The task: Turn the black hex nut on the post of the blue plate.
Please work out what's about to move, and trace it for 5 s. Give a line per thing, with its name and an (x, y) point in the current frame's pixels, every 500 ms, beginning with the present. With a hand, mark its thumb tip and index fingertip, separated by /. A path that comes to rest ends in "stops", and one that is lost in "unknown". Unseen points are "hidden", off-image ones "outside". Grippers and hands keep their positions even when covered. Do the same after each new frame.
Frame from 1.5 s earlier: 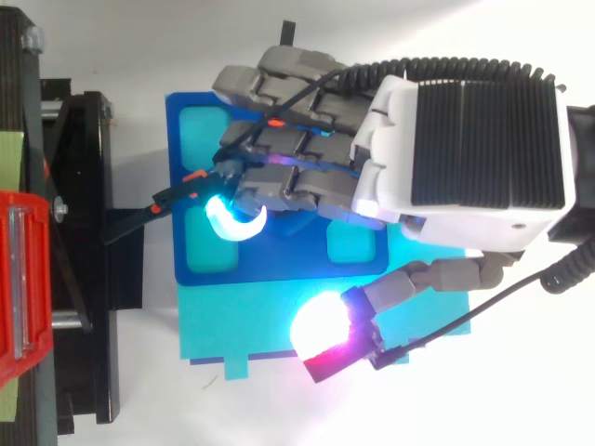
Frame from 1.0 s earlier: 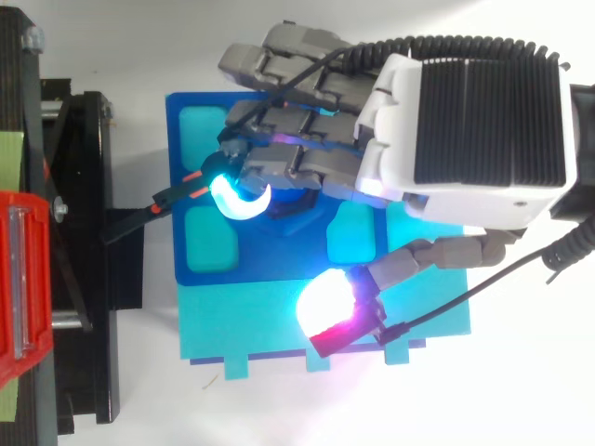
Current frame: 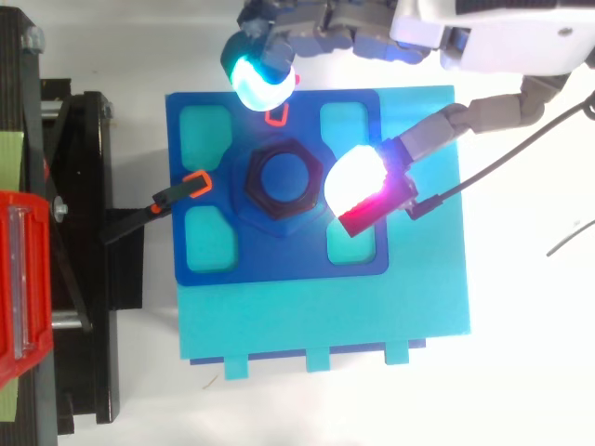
five-fingered robot hand: (346, 184)/(264, 93) (317, 256)/(234, 160) (287, 328)/(204, 227) (298, 344)/(218, 247) (309, 311)/(231, 219) (314, 271)/(231, 178) (320, 230)/(232, 138) (314, 233)/(220, 137) (283, 316)/(194, 218) (289, 334)/(205, 241) (300, 313)/(219, 222)

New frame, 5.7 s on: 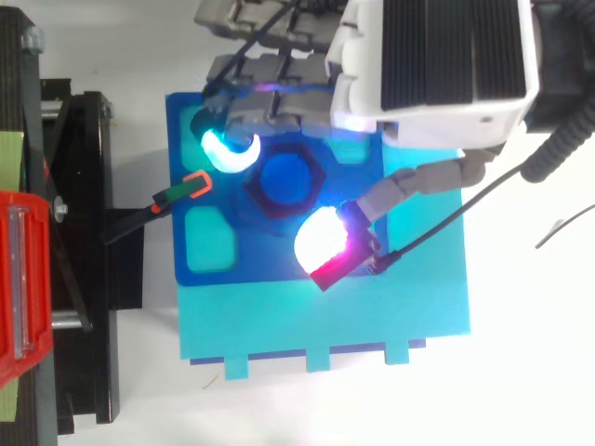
five-fingered robot hand: (313, 242)/(232, 157) (302, 273)/(223, 182) (291, 304)/(213, 208) (280, 334)/(204, 233) (295, 334)/(222, 239) (305, 309)/(233, 220) (311, 272)/(231, 193) (313, 249)/(233, 162) (305, 263)/(229, 169) (282, 325)/(220, 226) (270, 352)/(222, 253)

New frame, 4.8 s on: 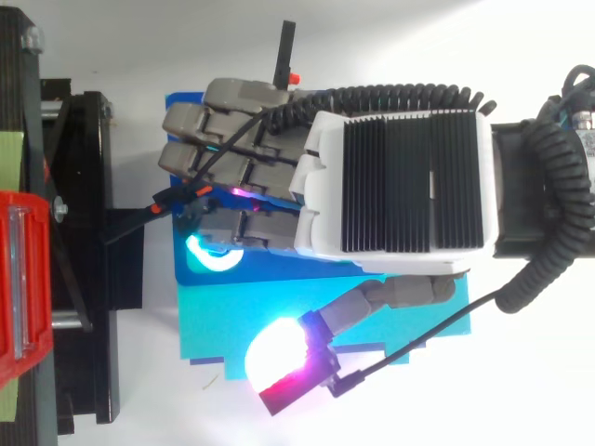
five-fingered robot hand: (267, 359)/(218, 256) (273, 335)/(226, 238) (280, 297)/(229, 210) (294, 251)/(237, 174) (303, 219)/(243, 142) (281, 285)/(224, 195) (260, 351)/(205, 248) (267, 346)/(212, 248) (276, 305)/(221, 212) (278, 293)/(221, 199) (281, 281)/(221, 186)

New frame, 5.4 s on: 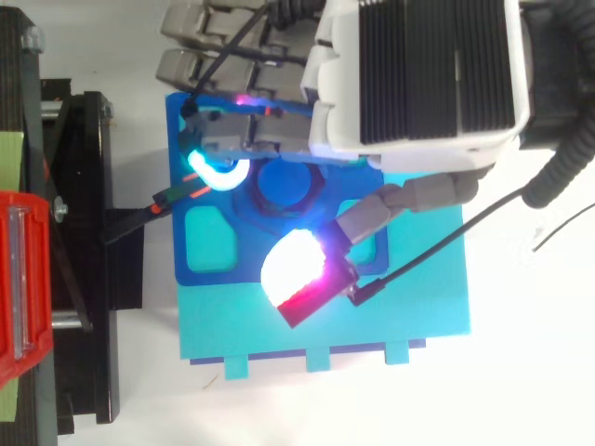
five-fingered robot hand: (283, 271)/(221, 176) (275, 313)/(206, 213) (271, 333)/(204, 234) (278, 313)/(214, 219) (285, 287)/(221, 197) (293, 260)/(228, 174) (303, 251)/(226, 168) (315, 253)/(219, 175) (313, 266)/(213, 200) (310, 265)/(214, 209) (311, 253)/(220, 201)

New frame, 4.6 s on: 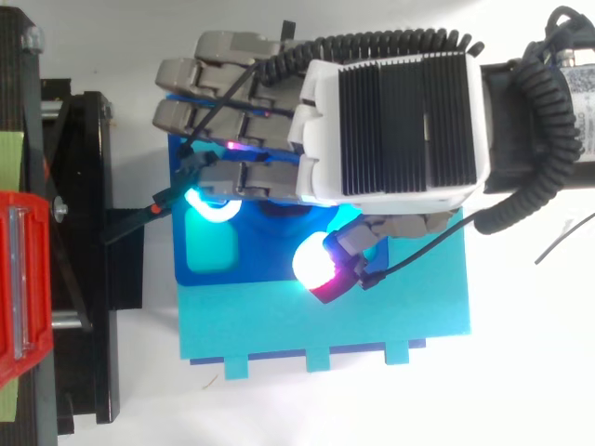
five-fingered robot hand: (310, 262)/(215, 208) (311, 251)/(221, 200) (311, 240)/(222, 192) (311, 231)/(224, 189) (311, 231)/(224, 189) (311, 260)/(214, 192) (311, 289)/(202, 194) (460, 264)/(337, 151) (593, 251)/(448, 111) outside outside

